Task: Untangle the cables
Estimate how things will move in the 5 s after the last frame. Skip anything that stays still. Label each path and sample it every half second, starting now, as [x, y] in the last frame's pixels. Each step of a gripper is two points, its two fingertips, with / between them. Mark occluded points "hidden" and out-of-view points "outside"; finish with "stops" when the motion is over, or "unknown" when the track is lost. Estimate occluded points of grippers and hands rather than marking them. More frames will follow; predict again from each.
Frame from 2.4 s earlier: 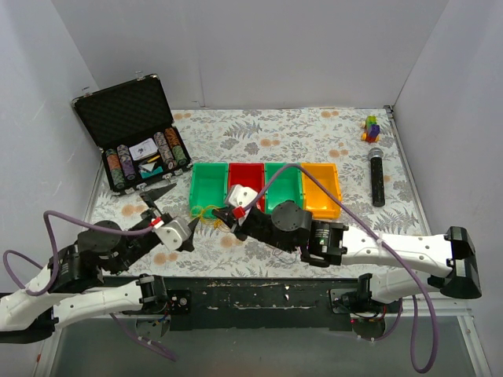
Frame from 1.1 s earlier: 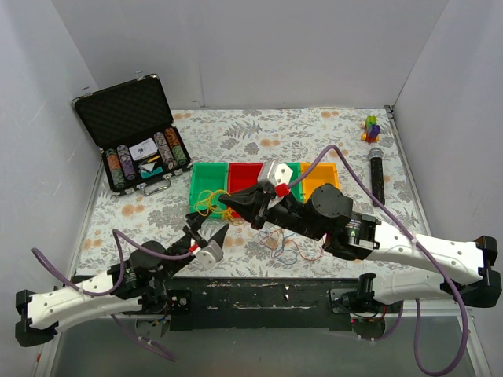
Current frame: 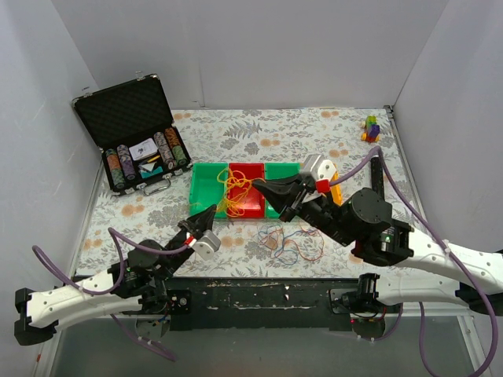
yellow cable: [235, 191] [262, 185] [308, 180] [327, 158] [263, 137] [251, 151] [241, 166] [242, 172] [242, 177] [239, 183] [240, 184]
yellow cable: [228, 196] [212, 206] [202, 227] [193, 237] [186, 229] [180, 218] [174, 208] [175, 208] [176, 207] [176, 211] [180, 209]
yellow cable: [233, 192] [224, 195] [214, 216] [201, 226] [195, 220] [193, 212] [190, 205] [191, 205] [193, 206] [190, 212] [194, 209]
robot's left gripper: [216, 205]/[217, 206] [192, 206]/[193, 207] [187, 227]/[188, 228] [189, 217]/[190, 219] [173, 202]/[174, 203] [163, 196]/[165, 197] [162, 195]/[164, 196] [165, 194]/[166, 195] [166, 193]/[167, 195] [168, 193]/[169, 195] [170, 193]/[172, 194]
robot's right gripper: [253, 180]/[253, 180] [322, 157]/[322, 157] [412, 147]/[412, 147] [378, 131]/[378, 131] [256, 88]/[256, 88] [213, 104]/[213, 104] [227, 127]/[227, 127] [242, 156]/[242, 156] [239, 167]/[239, 167] [241, 185]/[241, 185] [231, 193]/[244, 187]

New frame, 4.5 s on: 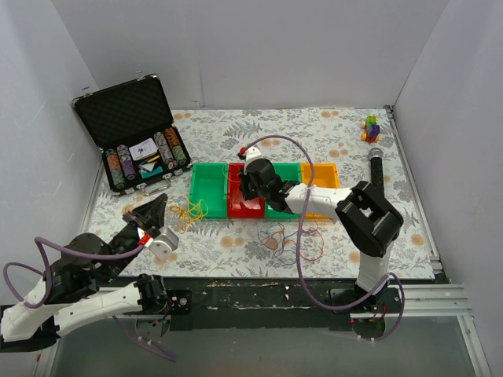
yellow cable: [176, 211] [180, 208] [184, 206] [184, 206] [185, 207] [185, 211] [190, 224] [195, 229] [198, 235] [198, 233] [197, 230]
yellow cable: [189, 213] [194, 209] [199, 205] [198, 206] [199, 207] [200, 211] [202, 224] [206, 230] [209, 235] [210, 228] [211, 222]
robot's left gripper: [168, 193]/[169, 195] [171, 193]/[172, 194] [174, 191]/[175, 193] [174, 190]/[175, 191] [172, 191]/[173, 192] [176, 194]/[177, 196] [177, 205]/[178, 207] [187, 204]/[187, 206] [194, 213]/[194, 215] [193, 223]/[194, 224] [192, 212]/[193, 213]
robot's right gripper: [241, 187]/[241, 187] [230, 192]/[244, 185] [224, 175]/[240, 167] [228, 178]/[228, 178] [231, 189]/[231, 189] [243, 165]/[254, 161] [230, 214]/[240, 197] [223, 217]/[232, 196] [216, 220]/[224, 199] [222, 228]/[233, 209] [236, 245]/[249, 226]

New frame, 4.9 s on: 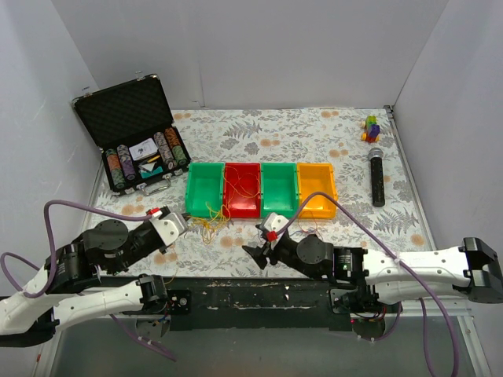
yellow cable: [197, 232] [197, 227] [194, 220] [175, 202] [154, 182] [122, 168] [90, 156] [61, 145] [131, 158] [185, 165] [182, 168]
yellow cable: [211, 223] [211, 219] [207, 214] [209, 199] [212, 183] [199, 172] [180, 169] [163, 168] [207, 185] [222, 194] [225, 203]
robot's left gripper: [192, 214]/[193, 215] [194, 206]/[194, 207] [192, 204]/[193, 205] [189, 200]/[190, 202] [157, 179]/[158, 180] [108, 157]/[110, 158] [22, 125]/[25, 126] [1, 113]/[4, 113] [109, 125]/[112, 126] [166, 136]/[168, 137] [179, 146]/[181, 148]
robot's right gripper: [242, 245]/[254, 226] [216, 245]/[230, 224] [201, 229]/[215, 210] [210, 205]/[210, 205] [260, 199]/[260, 199] [315, 178]/[315, 178] [354, 194]/[354, 194] [374, 208]/[374, 208] [341, 188]/[354, 191] [293, 153]/[314, 144] [227, 195]/[233, 170]

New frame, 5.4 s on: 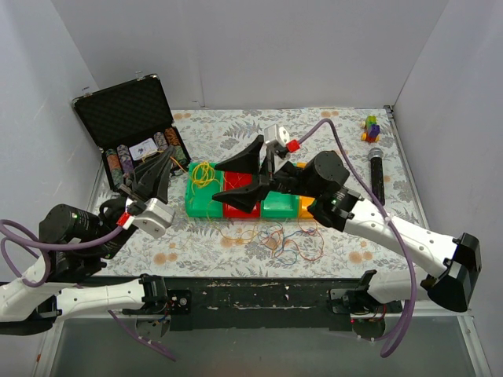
yellow cable: [182, 169] [195, 174] [85, 96] [134, 135] [147, 152] [148, 159] [180, 169] [250, 164] [253, 114] [263, 111] [273, 106]
yellow cable: [224, 204] [234, 204] [254, 216] [232, 190] [219, 158] [223, 120] [248, 166] [277, 171] [286, 192] stops
robot's left gripper: [178, 147]/[180, 148] [164, 139]/[166, 141] [50, 103]/[53, 104] [94, 126]/[96, 126] [111, 142]/[113, 143] [112, 147]/[114, 148] [160, 152]/[162, 153] [229, 142]/[231, 143] [234, 111]/[236, 112] [239, 96]/[240, 97] [255, 96]/[257, 97]
robot's right gripper: [212, 194]/[215, 167] [225, 191]/[225, 191] [262, 211]/[262, 211] [239, 170]/[239, 170] [209, 104]/[209, 104] [219, 48]/[219, 48] [249, 137]/[249, 137] [296, 140]/[296, 140] [310, 151]/[310, 151] [310, 156]/[310, 156] [311, 159]/[311, 159]

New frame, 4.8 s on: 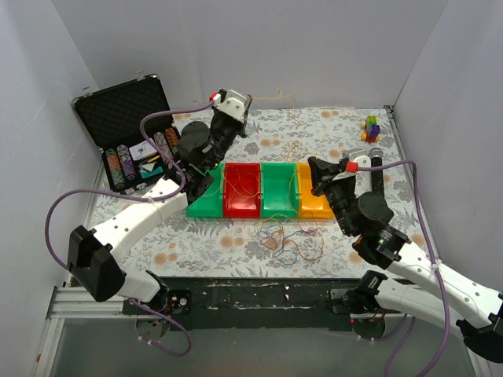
yellow cable: [270, 108] [276, 97] [274, 101] [269, 119] [270, 107] [274, 95] [278, 109] [259, 145] [257, 168] [248, 179] [236, 179]
robot's left gripper: [250, 97]/[252, 97] [257, 95]/[258, 96] [248, 65]/[250, 66] [253, 110]/[255, 111] [250, 99]/[251, 99] [251, 81]/[253, 82] [256, 96]/[257, 97] [252, 117]/[253, 118] [245, 143]/[247, 144] [241, 169]/[242, 170] [223, 171]/[224, 172]
robot's right gripper: [310, 157]/[310, 157] [312, 160]/[312, 160] [313, 159]/[313, 159] [314, 159]/[314, 159] [317, 159]/[317, 159] [316, 159]/[316, 159] [318, 160]/[318, 160] [319, 160]/[319, 160] [321, 162]/[321, 162] [322, 162]/[322, 162] [313, 164]/[313, 164]

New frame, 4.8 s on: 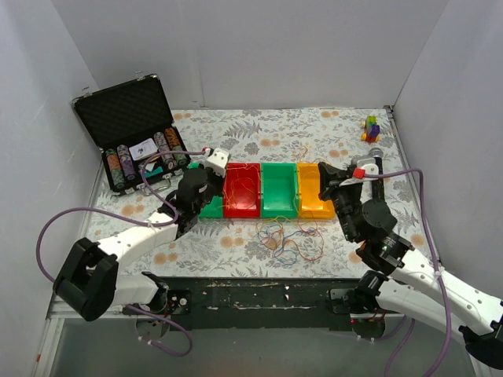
yellow cable: [237, 179] [234, 180] [231, 180] [235, 187] [239, 192] [239, 196] [238, 199] [239, 203] [239, 201] [239, 200] [239, 196]
yellow cable: [292, 191] [285, 193] [278, 195] [278, 194] [282, 193] [284, 192] stops
robot's left gripper: [224, 171]/[225, 171] [220, 173]/[221, 174] [209, 173]/[211, 173] [224, 180]/[225, 180] [245, 182]/[246, 183] [238, 187]/[250, 197] [239, 160]/[257, 172] [223, 182]/[237, 196] [228, 232]/[229, 238] [233, 242]/[233, 249] [244, 214]/[245, 217]
robot's right gripper: [321, 162]/[321, 162] [292, 167]/[292, 167] [282, 169]/[282, 169] [293, 163]/[293, 163] [304, 162]/[304, 162] [311, 159]/[311, 159] [311, 159]/[311, 159] [308, 157]/[308, 157] stops

